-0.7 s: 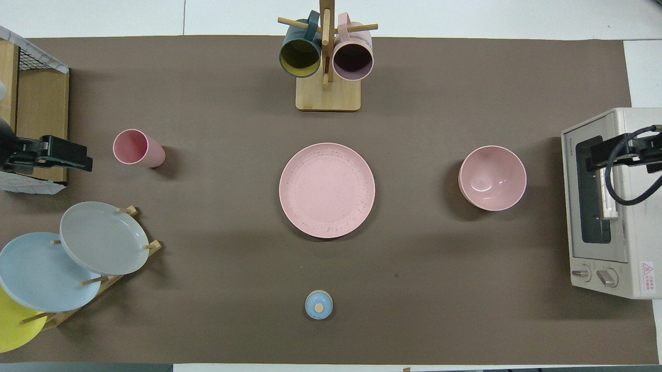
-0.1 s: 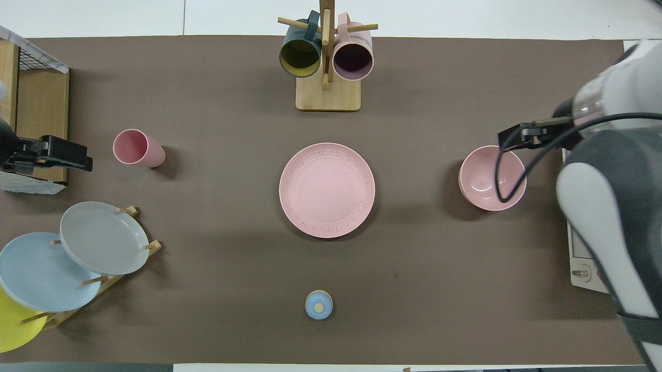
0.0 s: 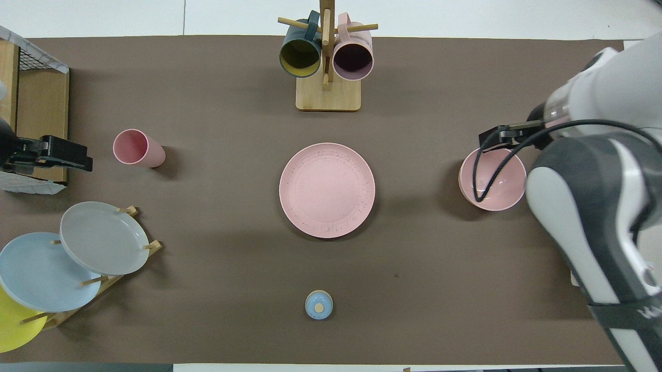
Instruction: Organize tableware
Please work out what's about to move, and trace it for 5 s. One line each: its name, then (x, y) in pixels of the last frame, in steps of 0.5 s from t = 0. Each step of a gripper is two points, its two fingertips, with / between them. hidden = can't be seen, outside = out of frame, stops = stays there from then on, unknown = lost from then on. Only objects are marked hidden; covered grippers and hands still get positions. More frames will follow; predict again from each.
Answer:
pink bowl: (492, 178) (492, 178) (492, 178) (492, 178) (418, 181) (338, 185) (327, 189) stops
robot's left gripper: (85, 164)/(29, 167) (85, 164)/(29, 167) (88, 164)/(32, 166) (88, 164)/(31, 167) (87, 162)/(31, 164) (136, 136)/(92, 142) (155, 135)/(116, 142) (166, 147)/(128, 151) (151, 151)/(147, 151) (142, 140)/(140, 140) (266, 145)/(264, 146)
robot's right gripper: (535, 142)/(487, 147) (474, 169)/(436, 174) (470, 182)/(439, 189) (460, 184)/(457, 185) (425, 177)/(423, 178) (307, 195)/(305, 195) (297, 190)/(295, 190) (308, 189)/(290, 189) (378, 146)/(333, 147) (535, 142)/(481, 150) (590, 167)/(537, 175)

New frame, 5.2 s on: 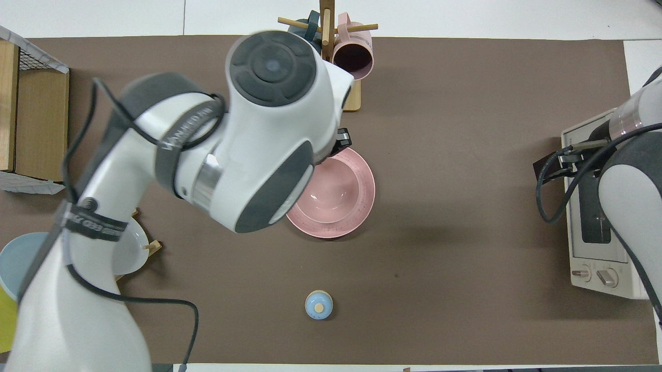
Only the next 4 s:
robot's left gripper: (313, 157)/(311, 158) (331, 176)/(329, 176) (338, 181)/(336, 181) (342, 186)/(340, 186) (352, 178)/(327, 188) (283, 145)/(236, 164) (97, 153)/(37, 161) (96, 160)/(40, 166) (90, 170)/(32, 175)
robot's right gripper: (593, 171)/(540, 177) (605, 161)/(551, 166) (620, 167)/(568, 166) (618, 163)/(565, 167) (620, 163)/(567, 167) (633, 170)/(579, 174) stops

